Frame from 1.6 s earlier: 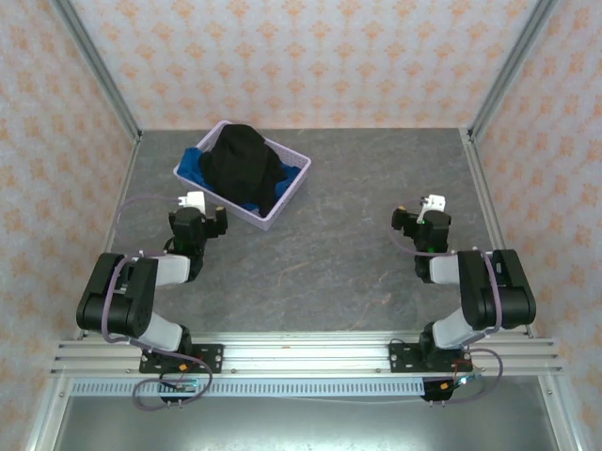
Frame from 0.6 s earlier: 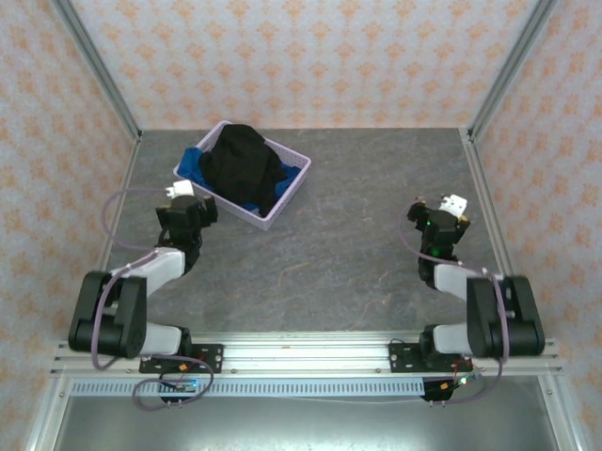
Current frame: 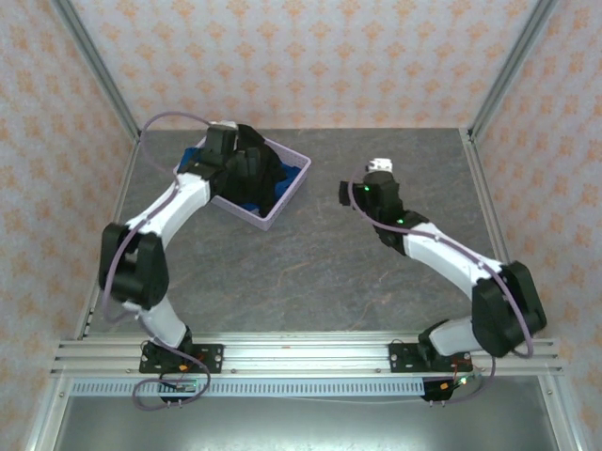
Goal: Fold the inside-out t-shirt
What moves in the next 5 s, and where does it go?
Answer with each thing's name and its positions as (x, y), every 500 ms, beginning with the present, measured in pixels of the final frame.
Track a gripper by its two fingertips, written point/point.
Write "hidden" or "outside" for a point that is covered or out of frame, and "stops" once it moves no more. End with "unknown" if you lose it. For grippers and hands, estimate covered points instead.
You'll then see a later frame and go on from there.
black t-shirt: (242, 166) (203, 142) (165, 118) (127, 94) (201, 126) (275, 159) (320, 181) (320, 188) stops
lavender plastic basket: (243, 176) (221, 170) (199, 165) (178, 160) stops
blue garment: (238, 178) (217, 172) (196, 166) (175, 161) stops
robot's left gripper: (216, 157)/(250, 156) (240, 165)/(242, 165) (171, 114)/(175, 113) (112, 33)/(116, 32) (263, 53)/(267, 54) (297, 120)/(300, 120) (307, 138)/(310, 139) (237, 137)/(272, 140) (205, 175)/(235, 180) (162, 177)/(188, 197) (177, 177)/(189, 193)
robot's right gripper: (349, 183)/(381, 185) (311, 187)/(337, 191) (289, 179)/(301, 185) (237, 164)/(248, 166) (307, 134)/(324, 134) (371, 110)/(395, 107) (374, 134)/(401, 128) (358, 170)/(387, 165) (349, 184)/(375, 181) (342, 196)/(366, 194) (341, 200)/(365, 199)

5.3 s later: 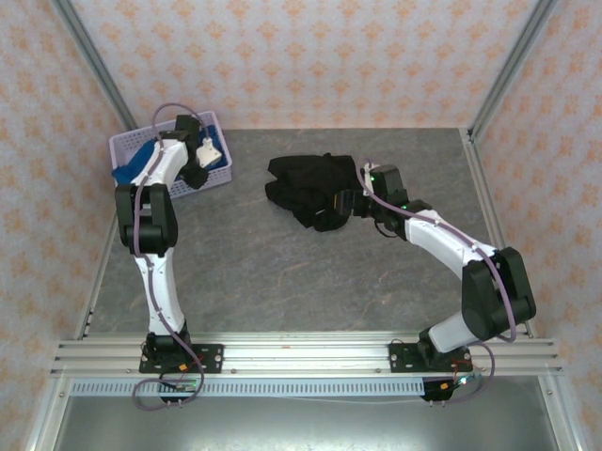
black t-shirt: (320, 188) (320, 188) (320, 188) (320, 188) (320, 187) (322, 186) (339, 130) (301, 180) (310, 191) (305, 210) (305, 210)
lavender plastic basket: (171, 155) (163, 158) (149, 167) stops
blue garment: (169, 158) (160, 163) (152, 168) stops
robot's left gripper: (190, 178)/(196, 183) (196, 163)/(200, 165) (189, 151)/(191, 151) (176, 127)/(198, 128) (261, 153)/(281, 163) (293, 174)/(293, 174) (259, 83)/(259, 83) (231, 84)/(231, 84) (262, 78)/(269, 80) (262, 171)/(283, 175) (281, 184)/(282, 184)
robot's right gripper: (341, 200)/(365, 200) (346, 199)/(370, 200) (341, 201)/(365, 203) (328, 213)/(351, 212) (336, 211)/(336, 211) (360, 193)/(360, 193) (423, 96)/(423, 96) (456, 97)/(456, 97) (391, 88)/(391, 88) (367, 158)/(386, 156) (372, 222)/(392, 225)

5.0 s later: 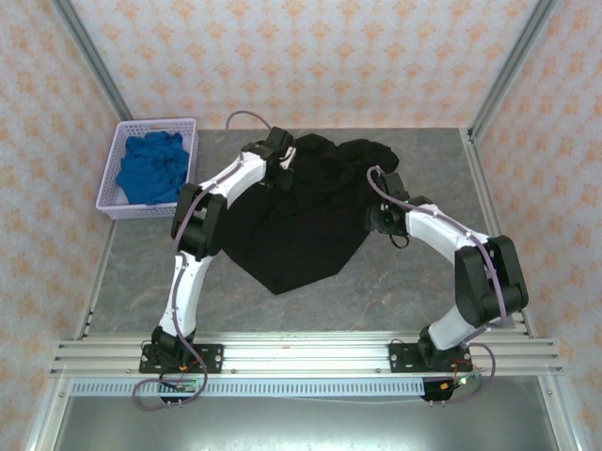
black t-shirt: (305, 210) (308, 186) (356, 190) (325, 203) (323, 203) (323, 203) (331, 187) (337, 180) (331, 202) (340, 73) (323, 184)
robot's left gripper: (281, 184)/(283, 184) (249, 121)/(250, 121) (248, 101)/(248, 101) (227, 110)/(241, 108) (252, 213)/(274, 215) (281, 256)/(295, 257) (288, 205)/(288, 205) (235, 126)/(235, 126) (242, 102)/(242, 102) (215, 42)/(215, 42) (254, 247)/(263, 246)
robot's right gripper: (372, 222)/(392, 225) (372, 208)/(373, 208) (426, 139)/(426, 139) (382, 168)/(393, 171) (390, 259)/(407, 264) (394, 261)/(398, 263) (401, 188)/(401, 188) (477, 119)/(477, 119) (449, 91)/(449, 91) outside (367, 165)/(367, 165)

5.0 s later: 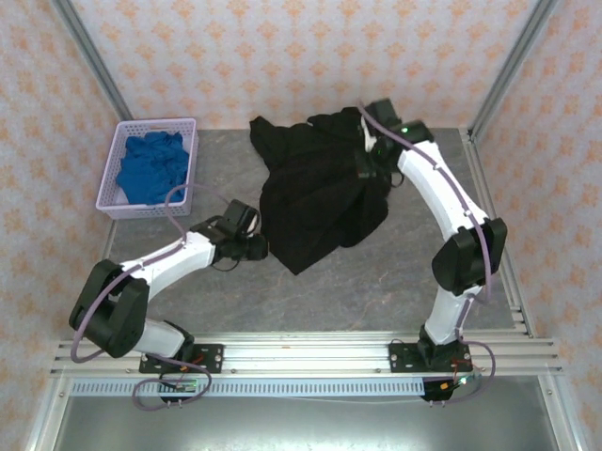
robot's left gripper: (254, 248)/(263, 248) (286, 221)/(309, 233) (343, 227)/(355, 249) (354, 231)/(362, 247) (359, 227)/(359, 227) (329, 170)/(329, 170) (322, 167)/(322, 167) (323, 163)/(323, 163) (322, 156)/(322, 156) (309, 161)/(309, 161) (329, 154)/(329, 154)
robot's right gripper: (367, 168)/(367, 168) (391, 195)/(396, 195) (399, 204)/(411, 206) (396, 207)/(408, 209) (395, 211)/(406, 213) (344, 234)/(354, 231) (330, 214)/(337, 212) (318, 202)/(324, 201) (297, 210)/(305, 208) (316, 188)/(326, 188) (308, 188)/(319, 187)

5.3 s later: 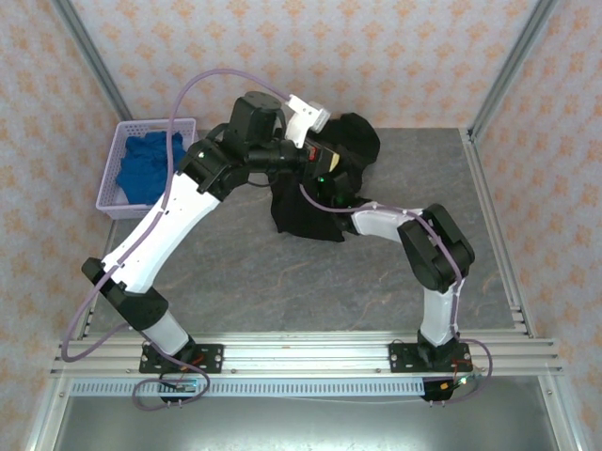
black t-shirt: (321, 175) (320, 175) (320, 176) (318, 178) (316, 179) (314, 181) (316, 176) (315, 173) (307, 181) (298, 190) (303, 194)
robot's left gripper: (336, 158)/(336, 158) (318, 162)/(318, 162) (338, 158)/(338, 158) (341, 144)/(341, 144) (321, 141)/(321, 141) (298, 127)/(298, 127) (233, 95)/(233, 95) (225, 120)/(225, 120) (196, 116)/(196, 116) (237, 152)/(237, 152) (234, 176)/(237, 176)
robot's right gripper: (307, 173)/(318, 172) (325, 176)/(336, 177) (306, 167)/(319, 169) (282, 178)/(305, 172) (308, 178)/(332, 169) (317, 185)/(333, 176) (327, 194)/(327, 194) (320, 181)/(320, 181) (329, 193)/(329, 193) (308, 154)/(308, 154) (323, 126)/(323, 126)

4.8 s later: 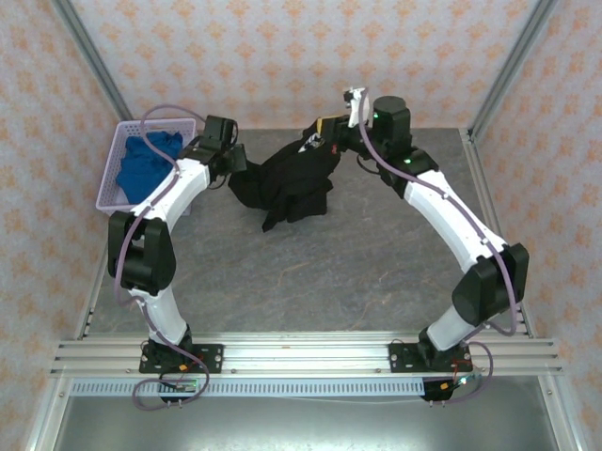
black t-shirt: (292, 179) (312, 204) (318, 198) (320, 187) (322, 198) (324, 207) (326, 212) (329, 195) (332, 165) (334, 173) (333, 207)
robot's left gripper: (234, 159)/(234, 159) (245, 188)/(266, 187) (331, 220)/(337, 224) (329, 246)/(339, 258) (297, 200)/(316, 209) (306, 201)/(325, 207) (306, 207)/(326, 211) (324, 203)/(324, 203) (300, 120)/(300, 120) (289, 128)/(289, 128) (306, 168)/(306, 168)
robot's right gripper: (319, 122)/(319, 122) (333, 164)/(333, 164) (338, 148)/(338, 148) (341, 90)/(341, 90) (371, 187)/(371, 187) (395, 228)/(402, 229) (368, 199)/(391, 198) (374, 195)/(374, 195) (386, 97)/(386, 97) (367, 94)/(367, 94) (327, 106)/(327, 106)

